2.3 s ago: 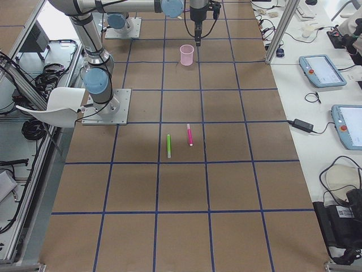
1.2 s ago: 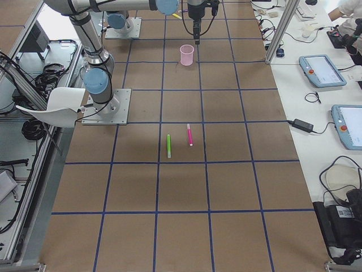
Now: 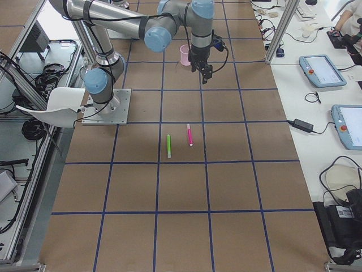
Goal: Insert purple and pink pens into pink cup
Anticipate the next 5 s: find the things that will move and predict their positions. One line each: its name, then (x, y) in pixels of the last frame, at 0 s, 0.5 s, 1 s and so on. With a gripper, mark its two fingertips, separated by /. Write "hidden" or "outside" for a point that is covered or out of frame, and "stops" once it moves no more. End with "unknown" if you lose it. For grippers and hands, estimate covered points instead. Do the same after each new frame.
pink pen: (189, 135) (189, 135) (189, 135) (189, 135) (189, 135) (190, 135) (192, 135) (195, 129) (202, 114) (209, 97) (211, 70)
robot's left gripper: outside outside outside outside/(194, 4) (191, 3)/(194, 8) (190, 5)/(194, 10) (190, 6)/(193, 11) (190, 8)/(192, 11) (190, 9)/(192, 12) (190, 10)/(191, 11) (193, 5)/(193, 6)
robot's right gripper: (195, 70)/(204, 81) (188, 98)/(203, 108) (187, 123)/(203, 130) (186, 131)/(203, 133) (188, 138)/(203, 137) (188, 140)/(201, 138) (190, 140)/(199, 139) (192, 142)/(195, 141) (198, 134)/(201, 133) (207, 101)/(210, 101) (207, 70)/(210, 69)

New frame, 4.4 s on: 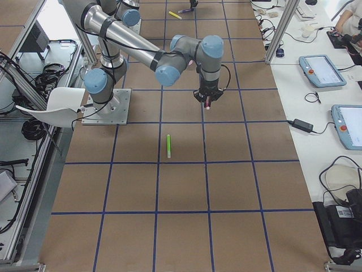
pink pen: (208, 101) (211, 74) (204, 60) (195, 48) (188, 43) (186, 47) (186, 53) stops
purple pen: (186, 11) hidden hidden hidden hidden hidden hidden hidden hidden hidden (193, 43)
robot's left gripper: (190, 10)/(191, 11) (192, 7)/(193, 8) outside outside outside outside outside outside (212, 13)/(213, 14) (210, 24)/(211, 25) (205, 32)/(206, 33)
robot's right gripper: (205, 107)/(209, 106) (208, 75)/(211, 74) (200, 53)/(203, 53) (191, 47)/(194, 47) (186, 48)/(189, 48) (185, 51)/(187, 51) (183, 51)/(189, 51) (187, 44)/(201, 45) (192, 45)/(207, 48) (197, 41)/(206, 49) (199, 34)/(201, 46)

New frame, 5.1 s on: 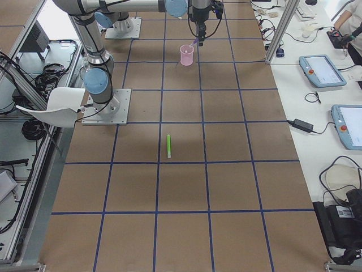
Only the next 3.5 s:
purple pen: (193, 43) (192, 44) (191, 44) (190, 46) (189, 49) (188, 50) stops
robot's left gripper: (203, 33)/(204, 34) (199, 36)/(200, 38) (198, 37)/(199, 39) (196, 39)/(197, 41) (194, 40)/(196, 42) (193, 35)/(198, 42) (200, 20)/(205, 28) (202, 5)/(205, 12)

